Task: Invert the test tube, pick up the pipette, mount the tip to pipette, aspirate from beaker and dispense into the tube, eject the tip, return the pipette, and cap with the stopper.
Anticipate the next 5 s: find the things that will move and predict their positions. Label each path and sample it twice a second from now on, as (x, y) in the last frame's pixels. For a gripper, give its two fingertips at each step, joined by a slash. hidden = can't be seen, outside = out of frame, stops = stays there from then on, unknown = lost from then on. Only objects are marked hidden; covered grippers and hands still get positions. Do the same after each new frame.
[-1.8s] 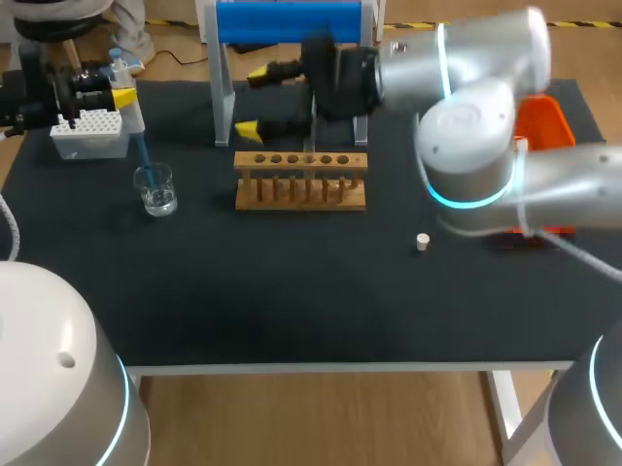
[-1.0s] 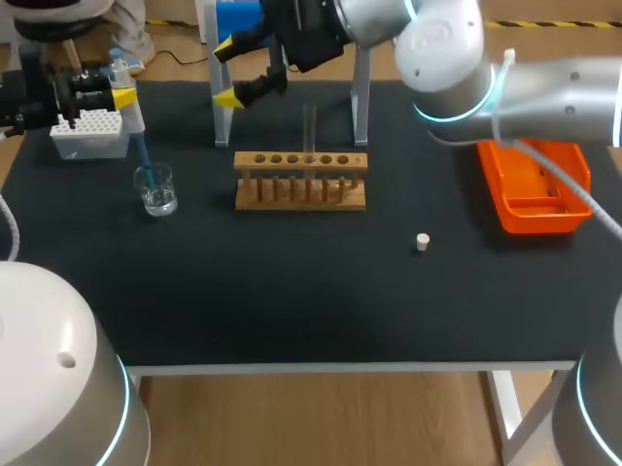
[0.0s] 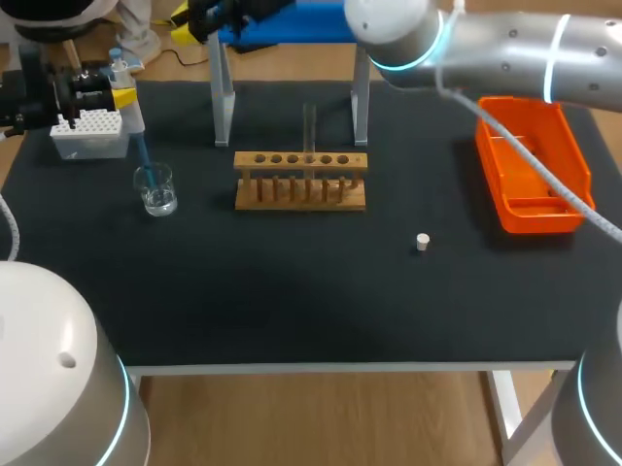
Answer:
robot's right gripper: (170, 40)/(170, 27) (147, 27)/(147, 27) (119, 31)/(120, 31) (108, 37)/(108, 37) (106, 46)/(106, 46) (105, 49)/(105, 49) (108, 57)/(108, 57) (112, 65)/(112, 65) (116, 33)/(116, 23) (193, 44)/(185, 6) (280, 58)/(269, 20)

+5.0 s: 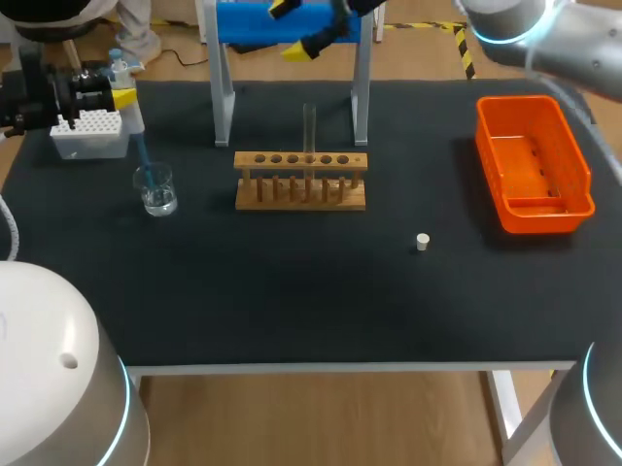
robot's right gripper: (280, 58)/(269, 20) (292, 56)/(280, 18) (301, 76)/(290, 40) (334, 102)/(323, 70) (347, 125)/(333, 91) (326, 146)/(313, 111) (308, 149)/(298, 115) (299, 153)/(289, 119) (294, 153)/(285, 120) stops

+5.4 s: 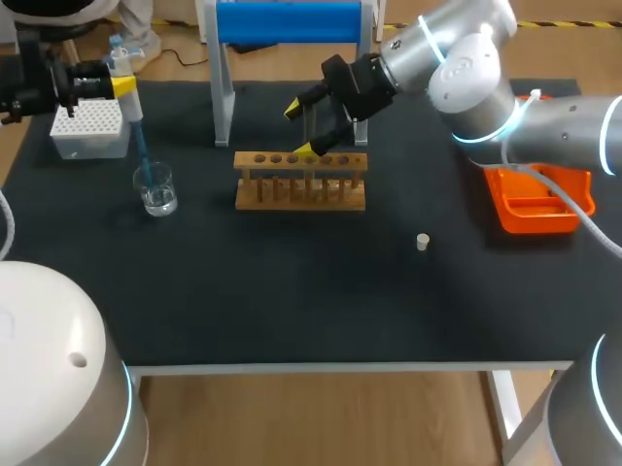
white and blue pipette: (131, 105) (140, 81) (158, 56) (213, 29) (249, 12) (257, 10) (270, 8) (294, 4) (299, 3) stops
robot's left gripper: (131, 69)/(134, 77) (136, 50)/(139, 60) (159, 12)/(162, 21) outside outside outside outside outside outside stops

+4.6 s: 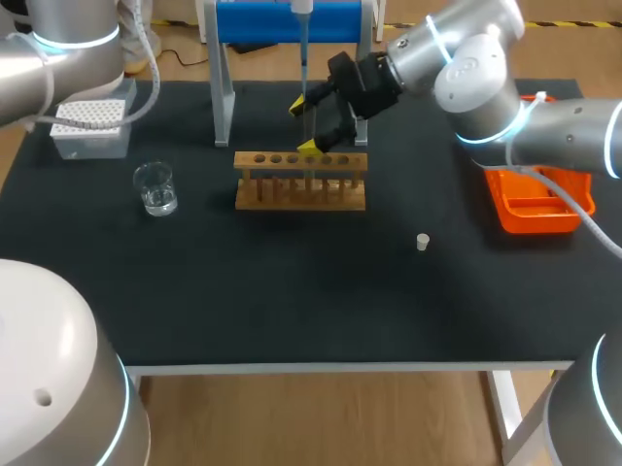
white and blue pipette: (302, 2) (302, 2) (303, 6) (301, 8) (300, 11) (299, 13) (299, 16) (300, 18) (300, 20) (300, 25) (300, 28)

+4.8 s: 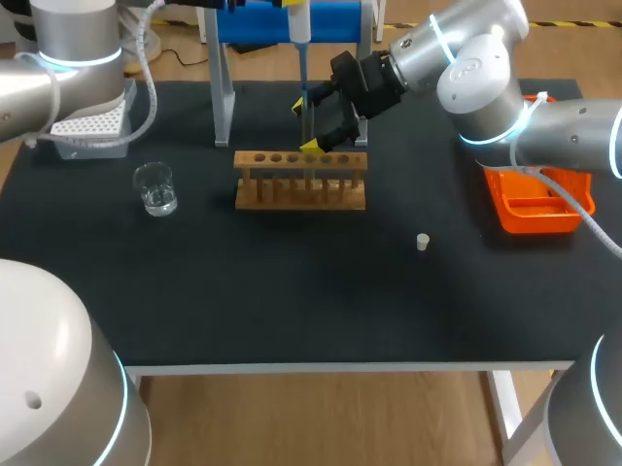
white and blue pipette: (299, 27) (300, 29) (302, 31) (302, 33) (302, 35) stops
robot's left gripper: outside outside outside outside outside stops
robot's right gripper: (299, 150)/(291, 116) (299, 150)/(291, 116) (299, 150)/(291, 116) (299, 150)/(291, 116) (299, 150)/(291, 116) (299, 150)/(291, 116) (299, 150)/(291, 116) (299, 150)/(291, 116) (305, 146)/(297, 110) (344, 124)/(334, 83) (386, 93)/(380, 52)

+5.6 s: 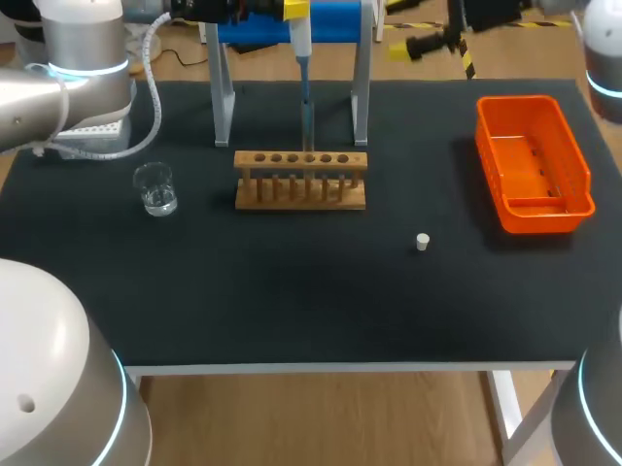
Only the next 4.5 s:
robot's right gripper: (380, 49)/(380, 10) (361, 4)/outside outside outside outside outside outside outside outside outside

